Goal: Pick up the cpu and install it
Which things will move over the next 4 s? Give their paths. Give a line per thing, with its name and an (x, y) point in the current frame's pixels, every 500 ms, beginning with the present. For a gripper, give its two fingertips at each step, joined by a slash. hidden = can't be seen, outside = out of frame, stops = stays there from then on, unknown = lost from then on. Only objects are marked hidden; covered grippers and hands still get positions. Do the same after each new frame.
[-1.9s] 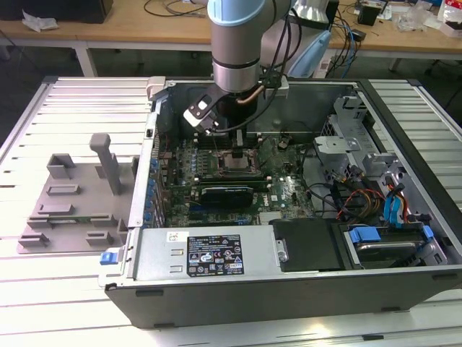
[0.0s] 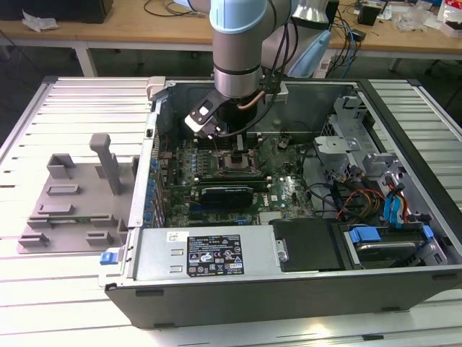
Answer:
gripper: (236, 161)/(236, 161) (236, 160)/(236, 160) (237, 152)/(237, 152) (237, 148)/(237, 148) (237, 148)/(237, 148) (237, 148)/(237, 147) (238, 146)/(238, 146) (239, 136)/(239, 136) (248, 136)/(248, 136)

